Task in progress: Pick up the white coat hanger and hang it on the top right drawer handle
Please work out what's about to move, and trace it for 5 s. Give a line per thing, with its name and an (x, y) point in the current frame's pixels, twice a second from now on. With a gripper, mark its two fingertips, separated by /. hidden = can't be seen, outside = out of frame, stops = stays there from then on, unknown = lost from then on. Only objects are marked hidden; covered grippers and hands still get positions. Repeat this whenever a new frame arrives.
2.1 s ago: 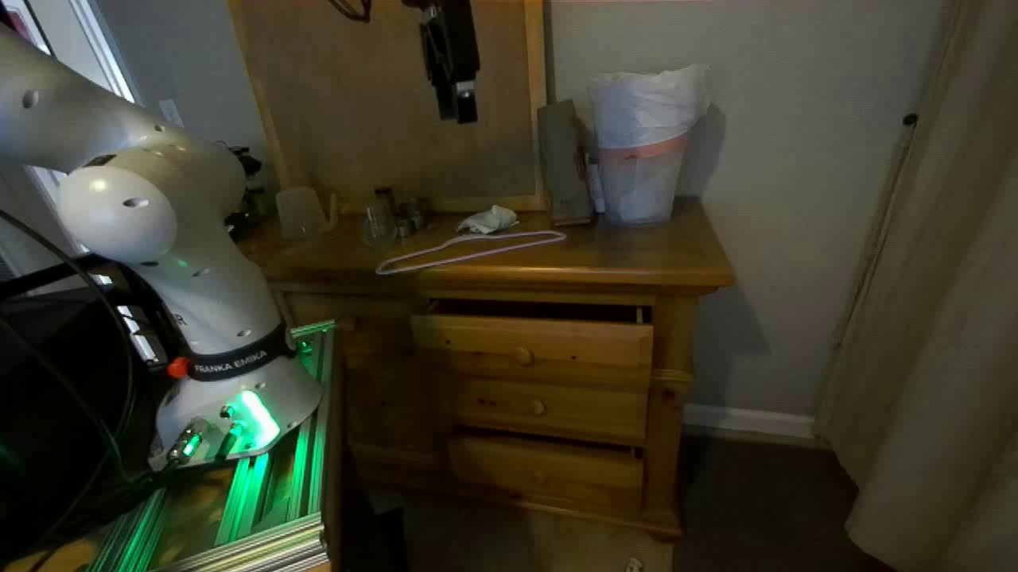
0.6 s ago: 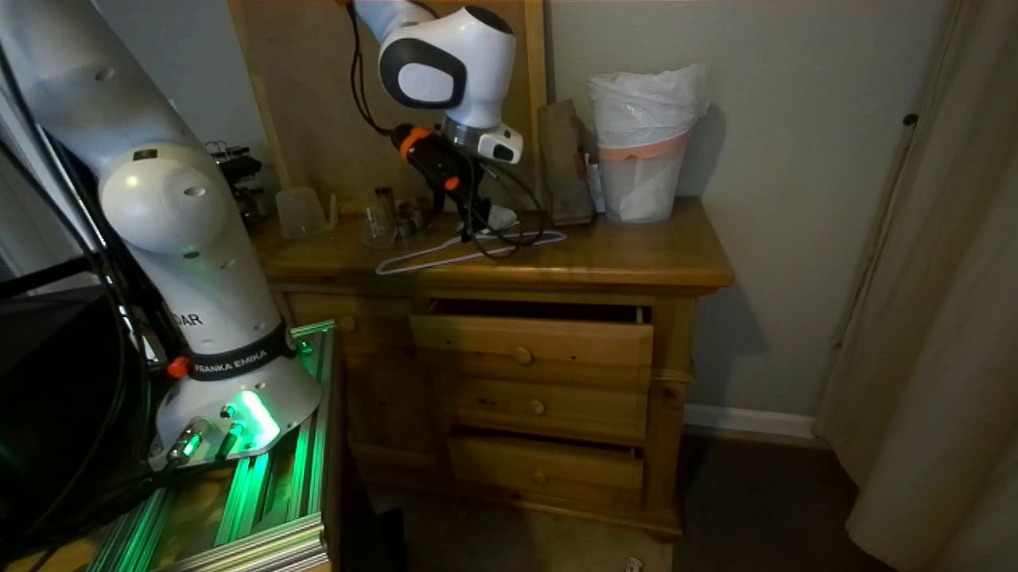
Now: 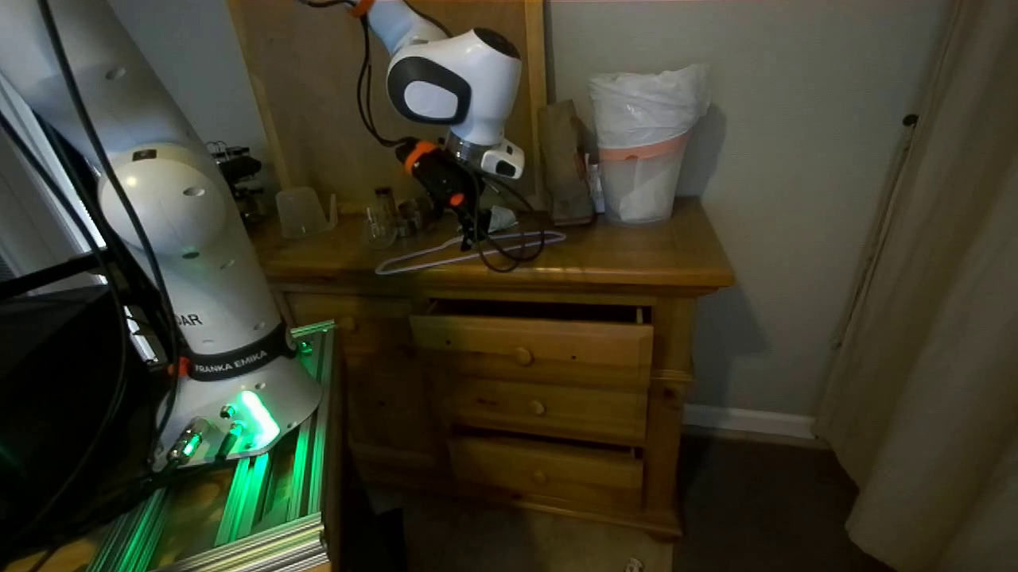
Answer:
gripper: (464, 249)/(438, 221) (449, 258)/(424, 227) (440, 273)/(416, 241) (436, 284)/(412, 253) (439, 284)/(421, 259) (437, 283)/(426, 266) (438, 283)/(425, 263) (442, 283)/(422, 249) (431, 274)/(421, 254) (425, 263)/(424, 260) (426, 272)/(417, 250)

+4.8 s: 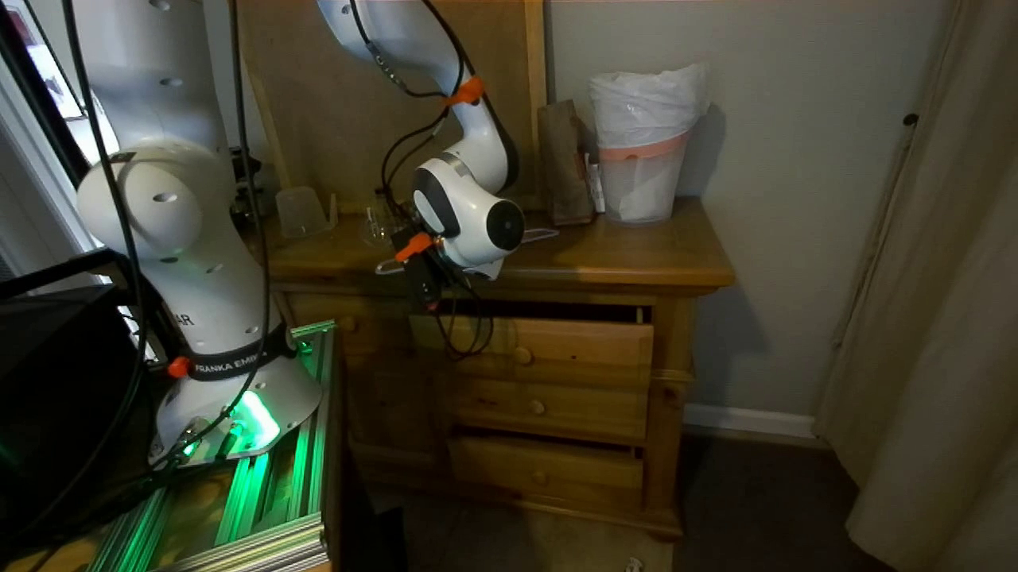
white coat hanger: (468, 248) (466, 248) (464, 248) (464, 248) (463, 246) (462, 243) (461, 241) (457, 235) (452, 235) (450, 235) (442, 240)
gripper: (425, 268)/(419, 255) (424, 271)/(417, 254) (420, 265)/(418, 260) (421, 275)/(413, 250) (420, 282)/(410, 248) (416, 276)/(412, 262) (414, 267)/(413, 265) (403, 258)/(402, 256) (394, 260)/(393, 258) (396, 259)/(395, 257) (381, 254)/(381, 252)

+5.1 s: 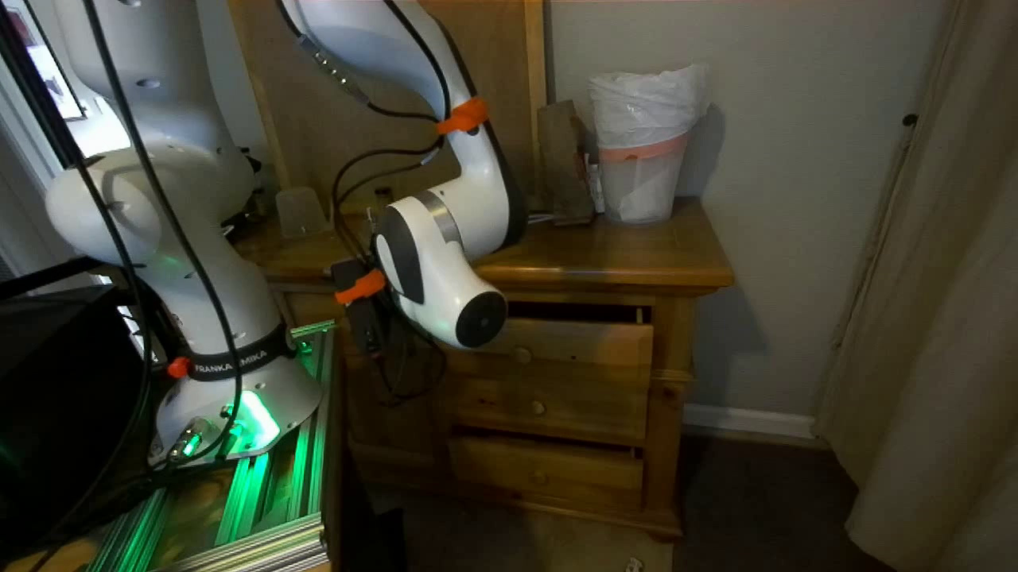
white coat hanger: (439, 241) (423, 262) (420, 277) (429, 294) (443, 314) (464, 341) (479, 358) (492, 367) (505, 372) (509, 379) (509, 387)
gripper: (375, 261)/(375, 259) (340, 289)/(339, 287) (334, 305)/(333, 302) (338, 314)/(338, 311) (349, 328)/(349, 325) (379, 354)/(379, 351) (399, 368)/(399, 366) (415, 377)/(415, 375) (427, 384)/(427, 382) (429, 392)/(429, 389) (432, 399)/(432, 397)

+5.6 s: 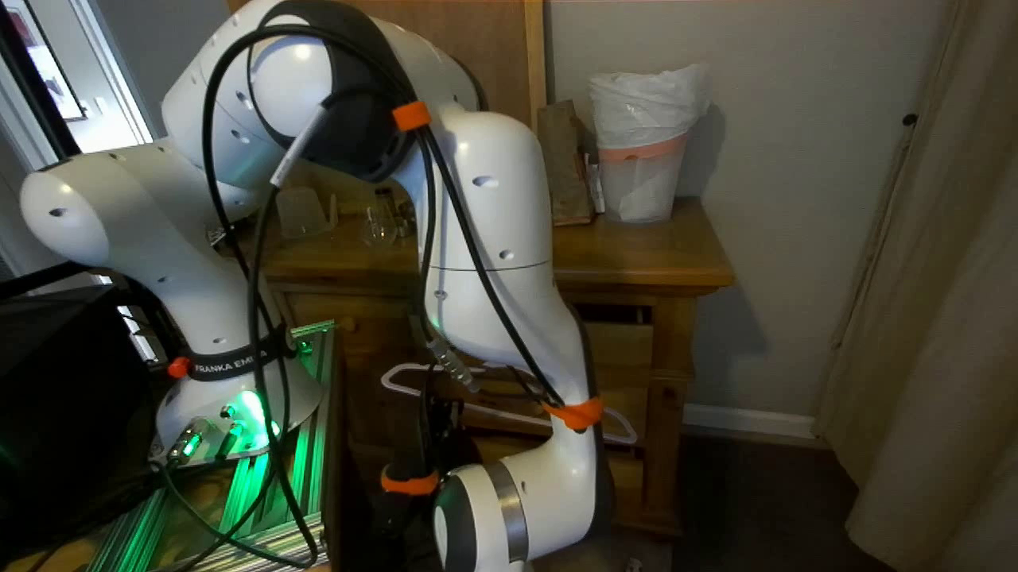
white coat hanger: (509, 396) (517, 415) (518, 414) (505, 400) (509, 389) (514, 378) (517, 366) (518, 350) (519, 335) (524, 323) (529, 312)
gripper: (430, 397)/(431, 395) (453, 393)/(454, 391) (454, 393)/(455, 391) (440, 381)/(441, 378) (429, 356)/(431, 354) (443, 343)/(444, 340) (458, 331)/(459, 329) (454, 318)/(455, 315) (455, 297)/(456, 295) (461, 275)/(462, 273) (467, 273)/(467, 271)

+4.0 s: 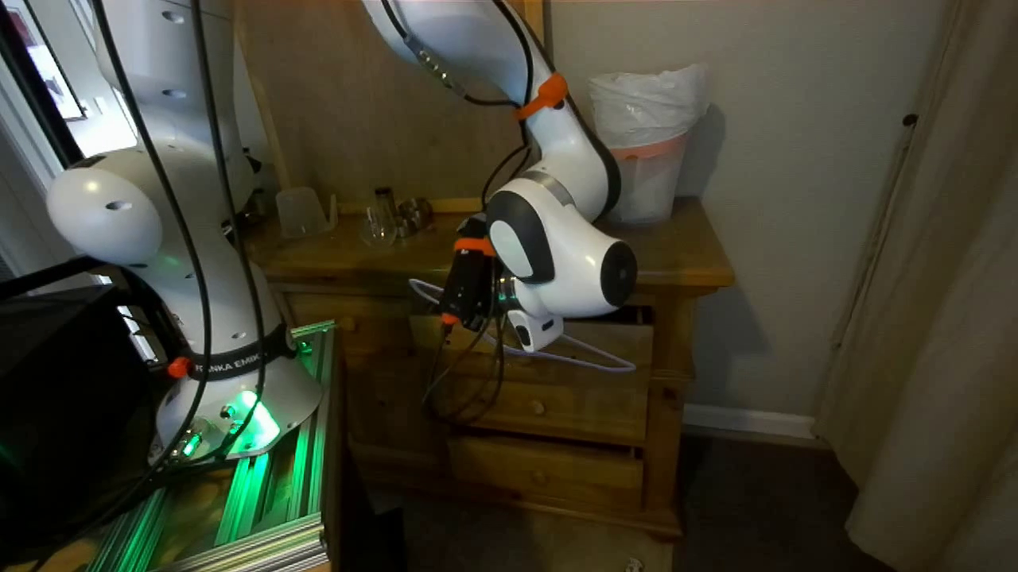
white coat hanger: (519, 335) (524, 323) (529, 312) (537, 309) (542, 308) (547, 307) (552, 307) (562, 311) (571, 316) (576, 322) (565, 341)
gripper: (455, 297)/(456, 295) (461, 275)/(462, 273) (467, 273)/(467, 271) (475, 268)/(476, 266) (480, 265)/(480, 263) (490, 265)/(491, 263) (502, 258)/(502, 256) (520, 256)/(520, 254) (534, 258)/(535, 256) (549, 271)/(550, 268) (558, 284)/(561, 268)

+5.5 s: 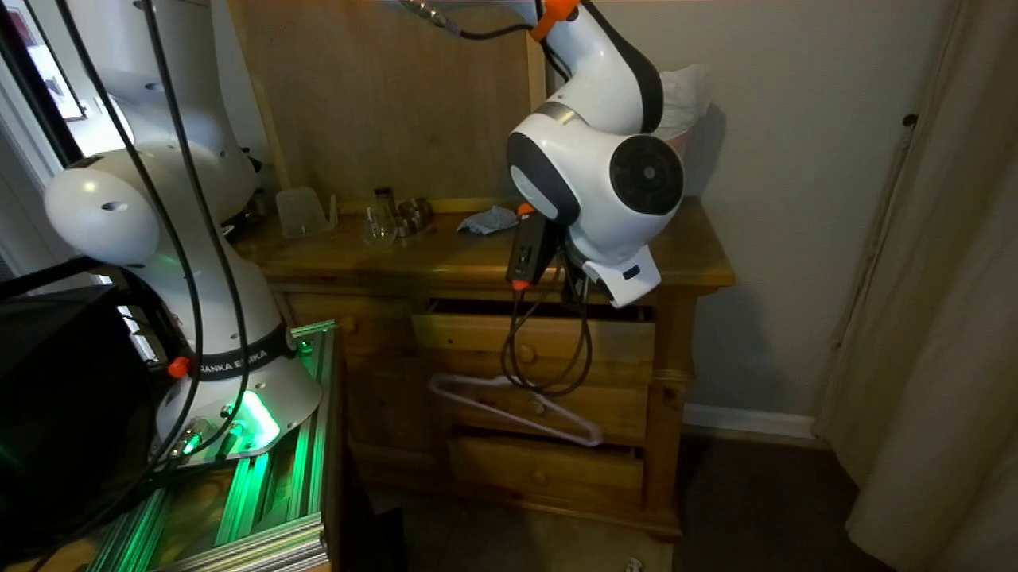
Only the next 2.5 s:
white coat hanger: (515, 402) (553, 402) (546, 403) (536, 404) (527, 405) (552, 406)
gripper: (567, 295)/(576, 253) (568, 300)/(578, 252) (550, 319)/(553, 270) (526, 329)/(513, 283) (505, 328)/(477, 289) (505, 314)/(468, 282)

